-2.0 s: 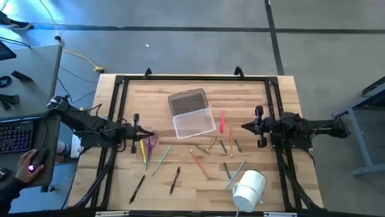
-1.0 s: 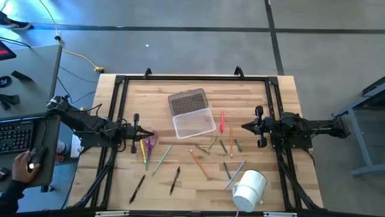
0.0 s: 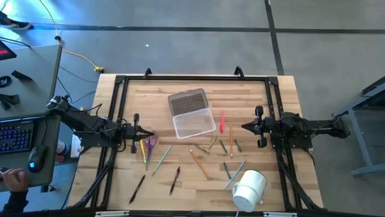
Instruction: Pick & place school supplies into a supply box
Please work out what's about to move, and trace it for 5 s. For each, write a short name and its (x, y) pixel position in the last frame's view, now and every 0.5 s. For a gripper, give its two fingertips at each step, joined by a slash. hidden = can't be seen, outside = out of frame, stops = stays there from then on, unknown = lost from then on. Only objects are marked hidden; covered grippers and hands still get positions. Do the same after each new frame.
robot's left gripper: (154, 135)/(154, 136) (154, 135)/(154, 136) (154, 135)/(154, 136) (154, 130)/(154, 132) (154, 130)/(154, 132) (154, 134)/(154, 136) (152, 126)/(152, 127) (149, 122)/(149, 124) (152, 128)/(152, 129) (151, 124)/(152, 126) (149, 124)/(152, 131)
robot's right gripper: (242, 126)/(242, 126) (242, 126)/(242, 126) (242, 126)/(242, 126) (242, 126)/(242, 126) (242, 126)/(242, 126) (242, 126)/(242, 126) (245, 123)/(245, 123) (251, 115)/(251, 115) (252, 109)/(252, 109) stops

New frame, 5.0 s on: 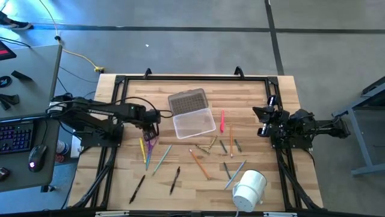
purple scissors: (150, 148) (150, 148) (147, 148) (150, 144) (166, 133) (178, 126) (177, 127) (178, 127) (179, 127) (179, 125) (188, 123)
yellow highlighter: (143, 151) (143, 151) (140, 151) (135, 150) stops
robot's left gripper: (149, 124)/(152, 131) (150, 129)/(154, 134) (149, 131)/(152, 135) (155, 129)/(156, 129) (181, 111)/(182, 112) (181, 108)/(182, 112) (187, 124)/(188, 129) (190, 123)/(192, 129) (191, 123)/(193, 128) (193, 126)/(193, 127) (199, 121)/(199, 122)
robot's right gripper: (253, 108)/(253, 108) (251, 109)/(251, 109) (249, 111)/(249, 111) (247, 112)/(247, 112) stops

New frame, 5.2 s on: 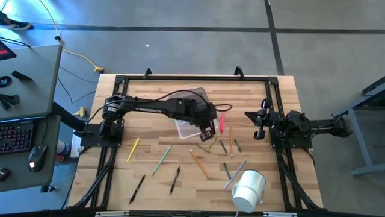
robot's left gripper: (212, 124)/(212, 125) (209, 125)/(209, 127) (207, 124)/(208, 127) (202, 118)/(203, 124) (178, 108)/(180, 115) (140, 134)/(144, 139) (134, 145)/(139, 149) (136, 141)/(139, 144) (132, 142)/(135, 145) (136, 143)/(140, 146) (132, 141)/(139, 146)
robot's right gripper: (245, 113)/(245, 113) (245, 113)/(245, 113) (245, 113)/(245, 113) (245, 113)/(245, 113) (245, 114)/(245, 114) (244, 114)/(244, 114) (244, 114)/(244, 114) (245, 114)/(245, 114) (227, 119)/(227, 119) (214, 120)/(214, 120) (214, 121)/(214, 121)

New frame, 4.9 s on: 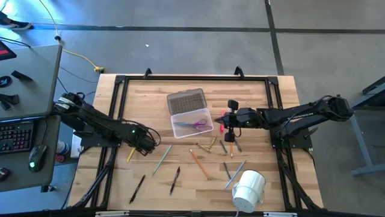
yellow highlighter: (133, 150) (133, 150) (155, 140) (179, 125) (187, 121) stops
robot's left gripper: (133, 141)/(140, 146) (137, 144)/(139, 146) (164, 137)/(165, 139) (193, 111)/(195, 113) (194, 117)/(195, 119) (194, 113)/(197, 119) (195, 112)/(198, 119) (196, 113)/(199, 120) stops
robot's right gripper: (214, 121)/(214, 121) (214, 120)/(214, 120) (213, 120)/(213, 120) (214, 120)/(214, 120) (214, 122)/(214, 122) (213, 125)/(213, 125) (221, 124)/(221, 124) (218, 128)/(218, 128) (220, 129)/(220, 129) (225, 128)/(225, 127) (225, 137)/(225, 137)

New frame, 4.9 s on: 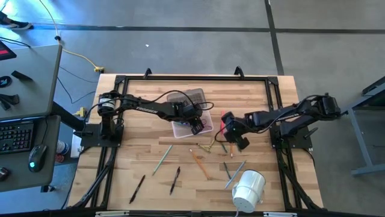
pink highlighter: (222, 122) (222, 122) (222, 122) (222, 122) (222, 122) hidden hidden hidden hidden hidden (191, 126)
robot's left gripper: (197, 115)/(200, 121) (197, 115)/(200, 121) (198, 115)/(201, 121) (201, 114)/(205, 120) (202, 113)/(206, 119) (203, 113)/(207, 119) (204, 113)/(207, 119) (184, 98)/(188, 105) (163, 90)/(168, 97) (162, 93)/(168, 99) (148, 95)/(154, 101)
robot's right gripper: (225, 135)/(225, 135) (224, 137)/(223, 137) (225, 135)/(223, 132) (224, 130)/(221, 127) (222, 130)/(219, 127) (221, 130)/(221, 130) (218, 129)/(217, 129) (198, 133)/(198, 132) (185, 130)/(185, 129) (187, 127)/(187, 124) (203, 130)/(201, 125)

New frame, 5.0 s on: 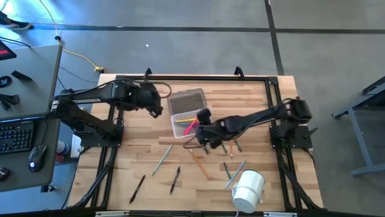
dark green crayon: (238, 145) hidden hidden hidden hidden hidden hidden hidden (203, 121) stops
dark green crayon: (223, 146) (223, 146) (223, 146) (223, 146) (223, 146) (219, 146) (215, 146) (214, 145) hidden hidden (214, 145)
orange pencil: (231, 142) (231, 142) (231, 142) (231, 142) (231, 142) (224, 142) stops
robot's left gripper: (148, 95)/(154, 101) (147, 106)/(153, 112) (145, 107)/(152, 113) (145, 108)/(152, 114) (147, 110)/(154, 116) (149, 110)/(155, 116) (149, 111)/(155, 117) (150, 112)/(157, 117) (151, 113)/(158, 119) stops
robot's right gripper: (203, 130)/(201, 125) (230, 140)/(229, 135) (238, 147)/(239, 143) (238, 147)/(240, 143) (239, 145)/(239, 145) (215, 126)/(215, 126) (200, 121)/(200, 121) (203, 124)/(203, 120) (213, 154)/(211, 150) (214, 153)/(212, 149) (214, 150)/(212, 146)

